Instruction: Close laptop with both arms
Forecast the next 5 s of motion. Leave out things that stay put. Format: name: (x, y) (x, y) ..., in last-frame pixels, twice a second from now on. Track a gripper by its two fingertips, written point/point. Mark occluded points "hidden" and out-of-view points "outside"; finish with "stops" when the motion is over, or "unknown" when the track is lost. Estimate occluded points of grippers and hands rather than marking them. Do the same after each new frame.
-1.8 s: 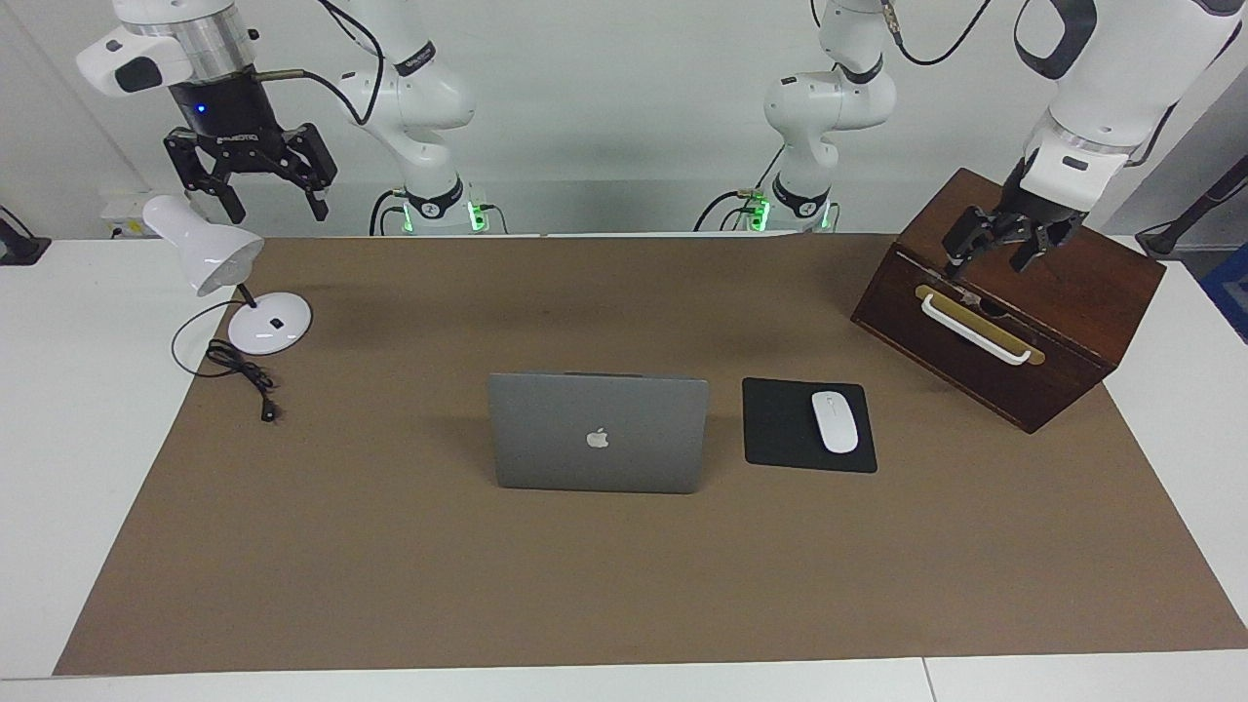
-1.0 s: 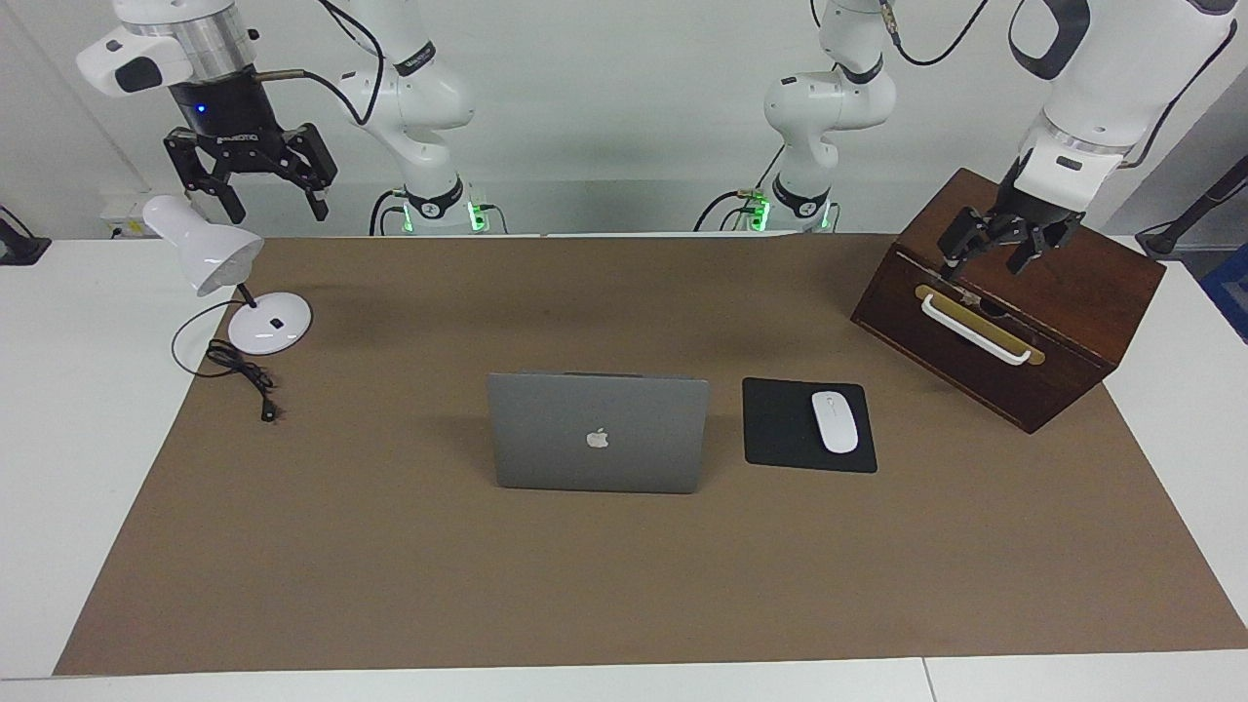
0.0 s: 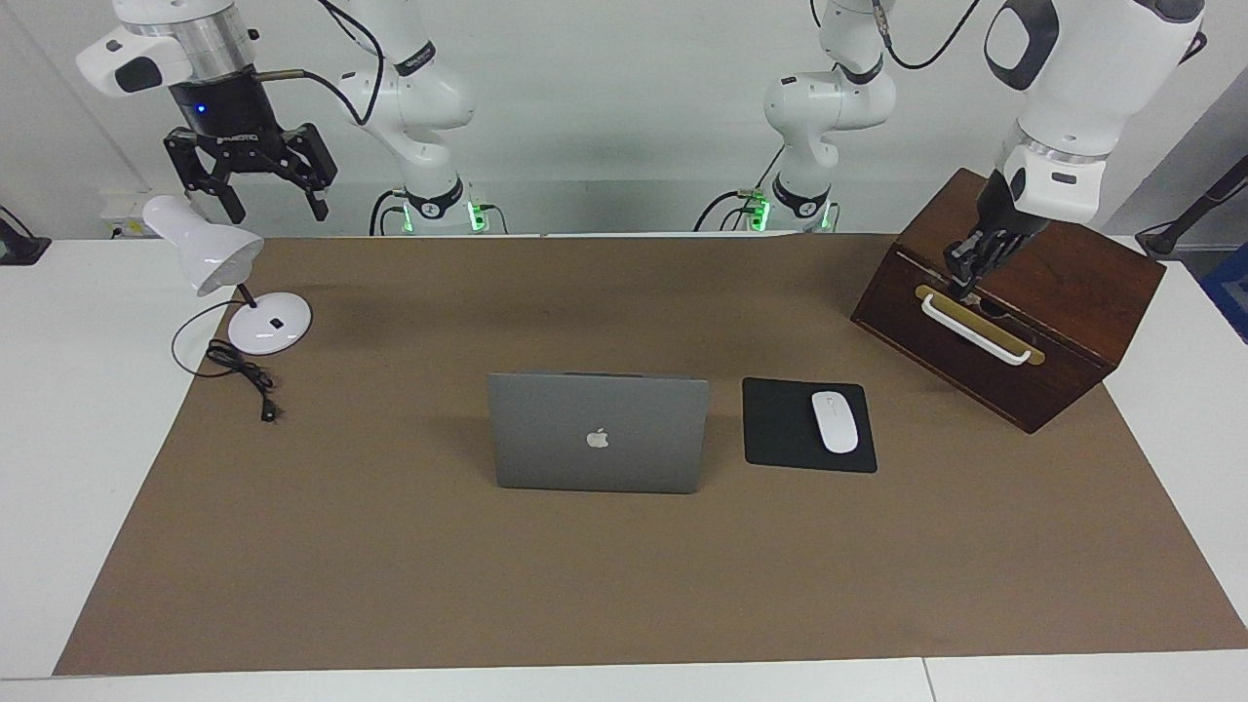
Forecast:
robot's left gripper: (957, 293)/(959, 292) (908, 284)/(909, 284) (870, 296)/(870, 296) (835, 309)/(835, 309) (783, 333)/(782, 333) (741, 355)/(740, 355) (704, 380)/(704, 379) (687, 383)/(687, 383) (672, 386)/(672, 386) stops
robot's right gripper: (242, 219)/(319, 217) (236, 216)/(313, 215) (228, 214)/(305, 213) (258, 232)/(333, 230) (275, 235)/(349, 232) (276, 234)/(349, 231) (296, 240)/(337, 238) (315, 244)/(315, 244) (311, 266)/(312, 266) (382, 297)/(382, 297) (458, 344)/(459, 344)

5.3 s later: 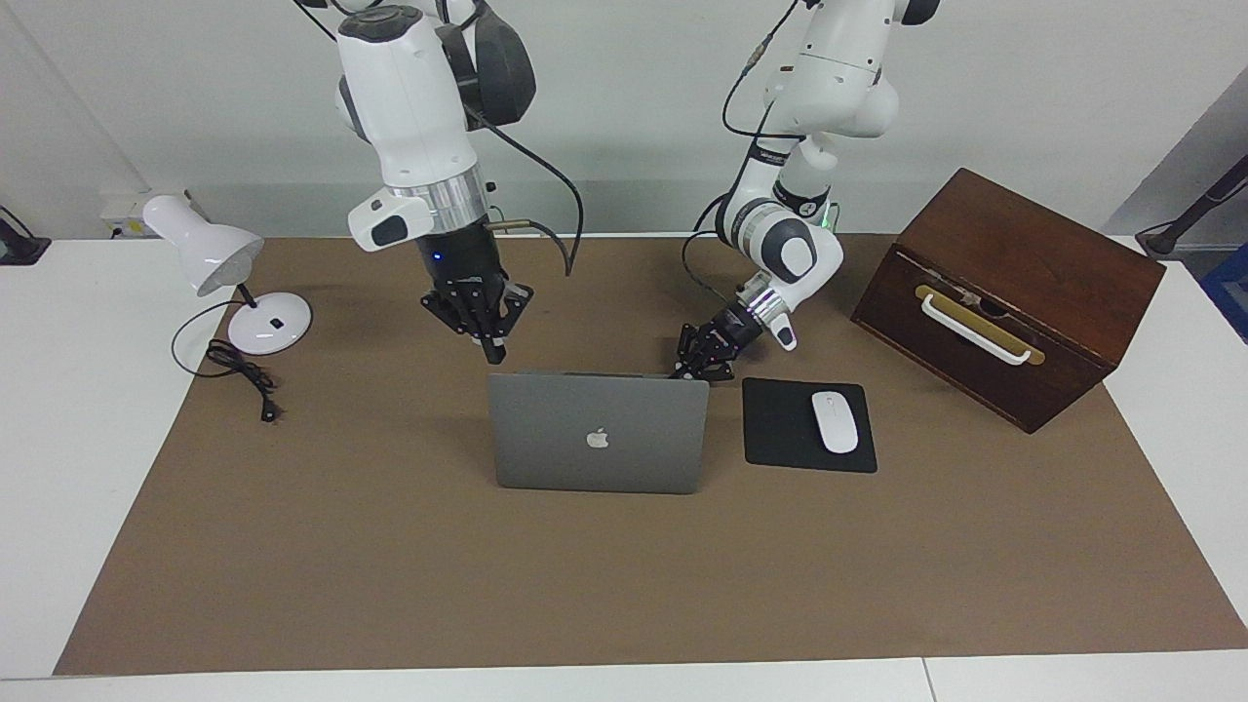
robot's right gripper: (502, 362)/(503, 362) (536, 402)/(537, 402) (572, 431)/(573, 431) (592, 433)/(593, 433) (597, 430)/(598, 430) (604, 420)/(604, 420) stops

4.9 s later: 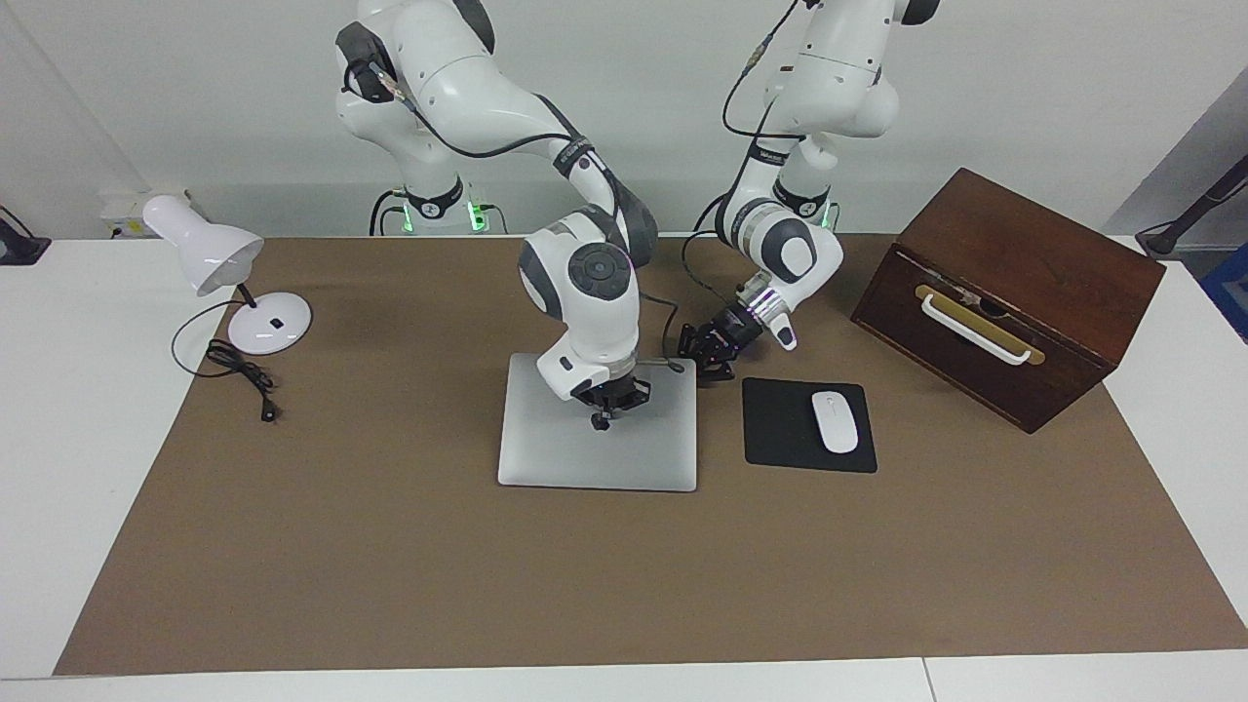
robot's left gripper: (674, 388)/(674, 388) (679, 391)/(679, 391) (679, 391)/(679, 391) (685, 394)/(684, 393) (692, 397)/(692, 396) (693, 398)/(693, 397) (695, 400)/(695, 399) (703, 404)/(703, 404) (707, 407)/(707, 406) (732, 421)/(732, 420) (772, 440)/(771, 439)
robot's right gripper: (608, 415)/(608, 415) (608, 417)/(608, 417) (606, 410)/(606, 410) (599, 389)/(599, 389) (539, 381)/(540, 381) (466, 355)/(466, 355) (405, 321)/(406, 321) (355, 272)/(355, 272) (303, 243)/(325, 242) (259, 236)/(341, 232) (253, 249)/(331, 247)

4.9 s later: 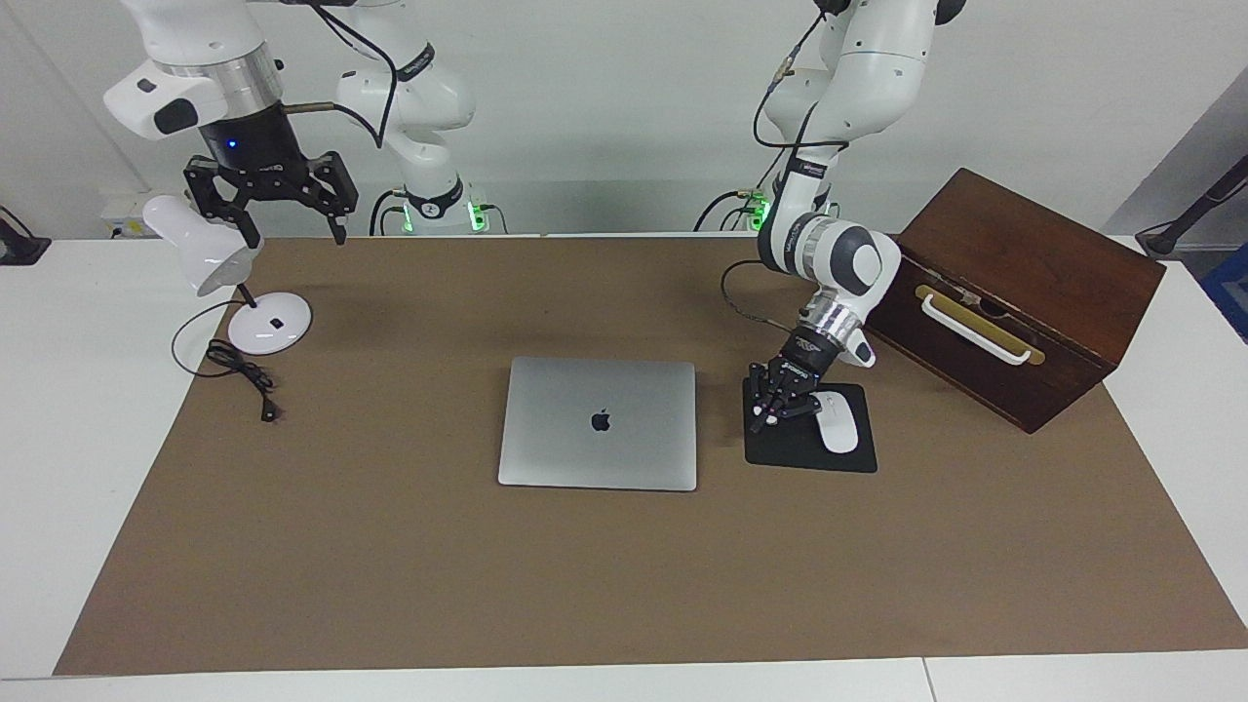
robot's left gripper: (768, 438)/(768, 438) (815, 450)/(815, 450) (894, 458)/(893, 458) (1027, 463)/(1026, 463) (1043, 473)/(1043, 473) (1017, 442)/(1017, 441) (977, 339)/(977, 339) (923, 263)/(927, 260) (912, 291)/(947, 269) (926, 313)/(974, 297) (930, 311)/(983, 294)

